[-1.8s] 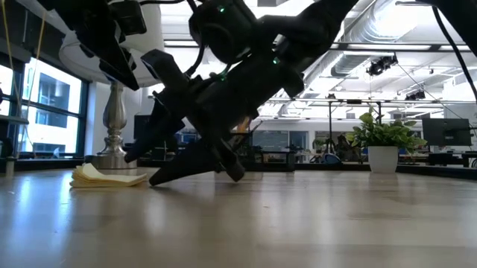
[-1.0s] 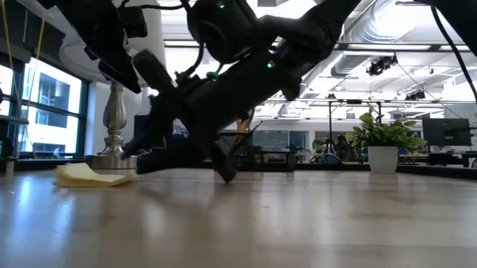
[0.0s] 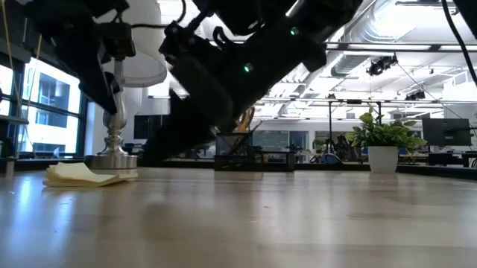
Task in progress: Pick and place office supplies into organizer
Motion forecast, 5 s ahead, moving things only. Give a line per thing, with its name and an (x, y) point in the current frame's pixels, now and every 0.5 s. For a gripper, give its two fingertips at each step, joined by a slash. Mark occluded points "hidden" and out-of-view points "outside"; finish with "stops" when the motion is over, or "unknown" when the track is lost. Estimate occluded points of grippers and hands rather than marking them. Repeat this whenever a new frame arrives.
yellow sticky note pad: (87, 176) (87, 176) (87, 176) (95, 177) (103, 178) (107, 179) (105, 179) (120, 172) (134, 165) (160, 154) (186, 142)
robot's left gripper: (113, 113)/(105, 99) (97, 127)/(93, 116) (75, 163)/(77, 159) (88, 180)/(92, 174) (101, 179)/(106, 172) (109, 175)/(112, 168) (102, 176)/(104, 173) (117, 192)/(117, 192) (117, 198)/(118, 198) (116, 197)/(116, 197) (136, 100)/(135, 97)
robot's right gripper: (146, 159)/(153, 158) (161, 155)/(160, 143) (150, 153)/(143, 138) (161, 164)/(152, 150) (151, 182)/(139, 165) (158, 191)/(144, 176) (150, 190)/(136, 174) (145, 189)/(130, 172) (160, 175)/(151, 161) (154, 161)/(153, 160) (202, 131)/(201, 131)

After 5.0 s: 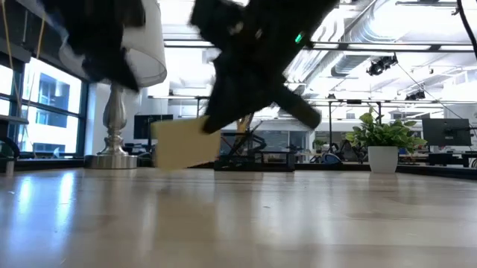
yellow sticky note pad: (186, 142) (234, 135) (273, 130) (272, 153) (272, 160) (278, 160) (280, 162) (280, 164) (280, 164) (276, 164) (275, 164)
robot's left gripper: (136, 100)/(135, 97) (146, 26)/(145, 20) (158, 11)/(157, 4) outside outside outside outside outside outside outside outside
robot's right gripper: (202, 131)/(201, 131) (278, 113)/(278, 112) (279, 126)/(278, 125) (275, 153)/(275, 153) (277, 158)/(276, 157) (283, 163)/(282, 161) (285, 153)/(283, 150) (279, 151)/(279, 148) (277, 147)/(277, 147) (270, 160)/(270, 160) (266, 147)/(266, 147)

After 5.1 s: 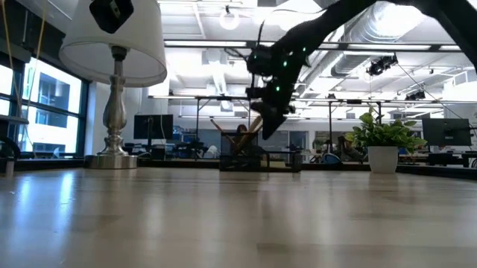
robot's left gripper: outside outside outside outside outside outside outside outside outside outside (120, 23)/(119, 21)
robot's right gripper: (264, 140)/(264, 140) (284, 136)/(284, 136) (293, 140)/(293, 140) (269, 148)/(269, 148) (244, 165)/(244, 165) (248, 167)/(248, 167) (246, 166)/(246, 166) (239, 110)/(239, 110) (282, 75)/(282, 75) (328, 68)/(328, 68) (341, 69)/(341, 69)

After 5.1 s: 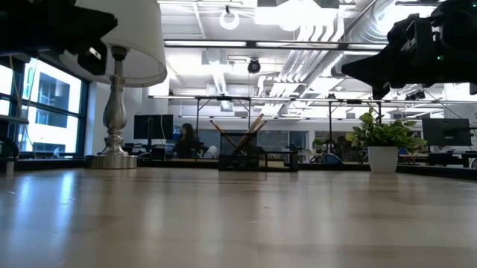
robot's left gripper: (117, 21)/(115, 19) (101, 18)/(100, 16) (110, 41)/(110, 40) (114, 48)/(114, 48) (124, 66)/(123, 65) stops
robot's right gripper: (341, 69)/(341, 69) (342, 70)/(342, 70) (345, 57)/(345, 57) (369, 55)/(369, 55) (370, 68)/(370, 68) stops

